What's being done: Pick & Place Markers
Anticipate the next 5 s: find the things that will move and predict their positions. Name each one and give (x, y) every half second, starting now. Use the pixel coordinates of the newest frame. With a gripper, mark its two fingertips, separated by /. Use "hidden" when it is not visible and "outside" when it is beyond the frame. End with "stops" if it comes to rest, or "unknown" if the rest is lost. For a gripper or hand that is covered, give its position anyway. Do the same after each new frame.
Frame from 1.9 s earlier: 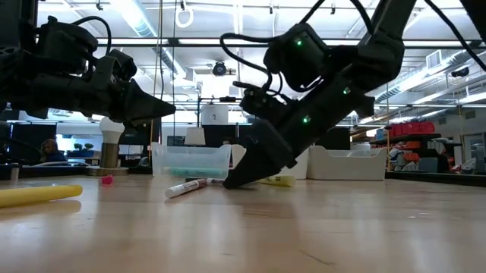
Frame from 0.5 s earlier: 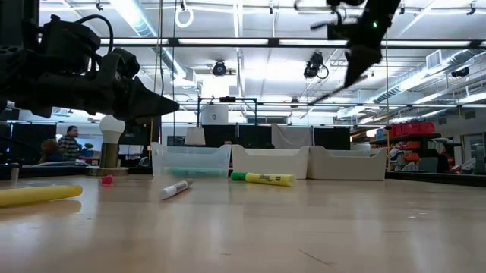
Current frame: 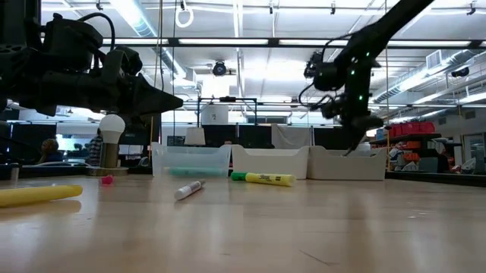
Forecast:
white marker with red-brown cap: (189, 190) (203, 190) (222, 191) (245, 192) (271, 193) (299, 193) (333, 196) (370, 197) (407, 198) (444, 199) (481, 200)
slim yellow highlighter: (34, 195) (34, 195) (34, 195) (34, 195) (34, 195) (34, 195) (34, 195) (27, 193) (54, 175) (82, 157) (109, 140)
robot's left gripper: (183, 104)/(183, 104) (183, 104)/(183, 104) (183, 104)/(182, 103) (182, 90)/(182, 90) (216, 65)/(216, 65) (119, 99)/(119, 98) (16, 154)/outside (9, 187)/outside outside (50, 174)/(45, 175) (125, 140)/(124, 140)
robot's right gripper: (355, 148)/(354, 148) (349, 159)/(347, 157) (340, 130)/(341, 127) (297, 80)/(298, 82) (313, 114)/(313, 115) (308, 156)/(308, 157) (302, 154)/(304, 156) (302, 153)/(303, 154) (312, 146)/(311, 147) (477, 142)/(459, 151) outside

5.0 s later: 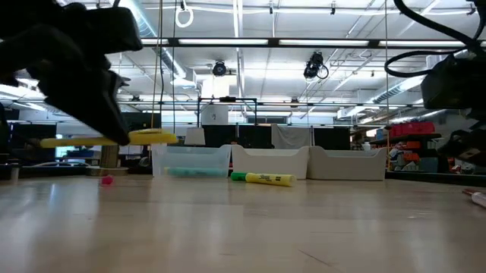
white marker with red-brown cap: (481, 200) (471, 202) (478, 200) (484, 196) hidden hidden hidden hidden hidden hidden hidden
slim yellow highlighter: (109, 140) (195, 106) (254, 97) (264, 144) hidden hidden hidden hidden hidden hidden hidden
robot's left gripper: (125, 140)/(124, 140) (217, 100)/(218, 98) (269, 88)/(270, 87) (267, 143)/(267, 143) (263, 152)/(263, 153) (264, 150)/(265, 152) (281, 104)/(282, 103) (313, 99)/(313, 99) (247, 106)/(247, 104) (232, 107)/(232, 105) (233, 106)/(233, 105)
robot's right gripper: outside outside (370, 84)/(370, 84) (356, 80)/(356, 80) (355, 79)/(355, 79) (355, 79)/(355, 79) (355, 78)/(355, 78) (389, 71)/(389, 72) outside outside outside

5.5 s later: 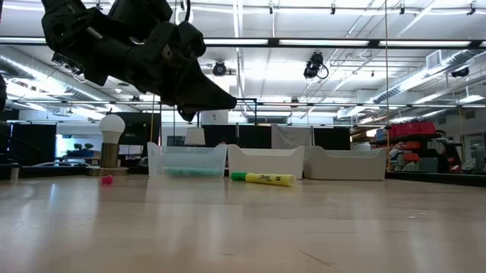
white marker with red-brown cap: hidden (332, 109) (343, 143) hidden hidden hidden hidden hidden hidden hidden hidden
thick yellow Sharpie highlighter: (270, 180) (270, 180) (270, 180) (270, 180) (270, 180) (270, 180) (270, 180) (270, 180) (265, 180) (248, 179) (216, 159)
robot's left gripper: (234, 104)/(234, 103) (236, 100)/(236, 99) (237, 101)/(237, 99) (237, 101)/(237, 99) (237, 101)/(237, 99) (227, 84)/(226, 82) (141, 46)/(139, 44) (80, 101)/(80, 100) (101, 100)/(98, 96) (150, 76)/(148, 74) (188, 118)/(183, 121)
robot's right gripper: outside (338, 112)/(338, 112) (351, 142)/(351, 141) (349, 165)/(348, 164) (342, 148)/(342, 146) (319, 92)/(319, 92) (301, 103)/(301, 103) (290, 130)/(290, 130) (272, 183)/(280, 180) (269, 186)/(271, 186) (231, 155)/(233, 156)

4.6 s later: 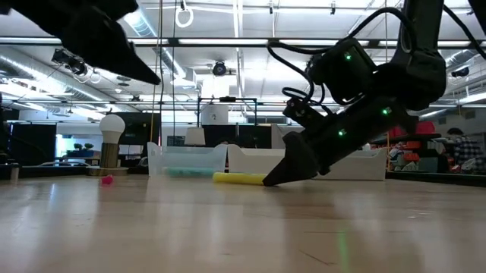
thick yellow Sharpie highlighter: (245, 179) (214, 156) (200, 137) (187, 118) (185, 124) (184, 154) (185, 165) (182, 171) stops
robot's left gripper: (159, 81)/(157, 80) (191, 127)/(186, 131) (186, 145)/(182, 149) (163, 125)/(162, 126) (167, 119)/(167, 120) (169, 155)/(169, 156) (181, 155)/(179, 158) (181, 116)/(179, 116) (128, 125)/(117, 123) (124, 165)/(98, 169) (106, 188)/(91, 190)
robot's right gripper: (266, 184)/(268, 184) (226, 149)/(228, 150) (224, 147)/(226, 148) (260, 140)/(263, 142) (264, 135)/(267, 136) (262, 131)/(264, 133) (262, 131)/(264, 133) (261, 130)/(264, 132) (257, 125)/(261, 128) (248, 110)/(252, 114) (248, 110)/(252, 114)

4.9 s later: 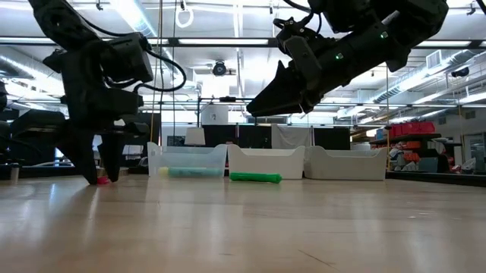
pink highlighter: (103, 180) (104, 178) (125, 179) (131, 180) (131, 180) (193, 158) (270, 132) (264, 145) hidden hidden hidden
robot's left gripper: (109, 187)/(89, 190) (132, 180)/(128, 181) (207, 107)/(206, 107) (147, 170)/(128, 171) (130, 190)/(125, 191) (204, 140)/(202, 140) (296, 115)/(296, 116) (271, 141)/(271, 142) (255, 156)/(255, 156) (269, 142)/(270, 143) (242, 120)/(242, 120)
robot's right gripper: (248, 110)/(252, 114) (259, 112)/(262, 116) (308, 91)/(306, 97) (298, 87)/(297, 92) (288, 78)/(288, 84) (311, 82)/(309, 87) (323, 70)/(320, 76) (326, 72)/(324, 78) (322, 72)/(320, 77) (322, 72)/(320, 77) (317, 79)/(316, 86)

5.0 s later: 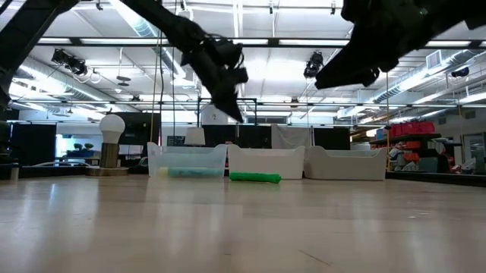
green highlighter: (256, 177) (256, 177) (256, 177) (278, 158) (299, 139) (322, 123) (350, 117) (311, 103) (276, 33) (258, 12) (255, 9)
robot's left gripper: (242, 120)/(242, 120) (247, 157)/(247, 157) (262, 101)/(262, 101) (226, 87)/(226, 86) (216, 88)/(216, 88) (216, 89)/(216, 89) (217, 88)/(217, 88) (219, 74)/(219, 73) (227, 55)/(226, 38) outside outside
robot's right gripper: (317, 79)/(316, 86) (304, 70)/(304, 77) (291, 102)/(294, 107) (260, 166)/(272, 166) (267, 187)/(270, 187) (341, 107)/(341, 106) (371, 110)/(370, 108) (332, 103)/(332, 103) (273, 37)/(272, 39) (254, 15)/(254, 18) (254, 10)/(253, 15)

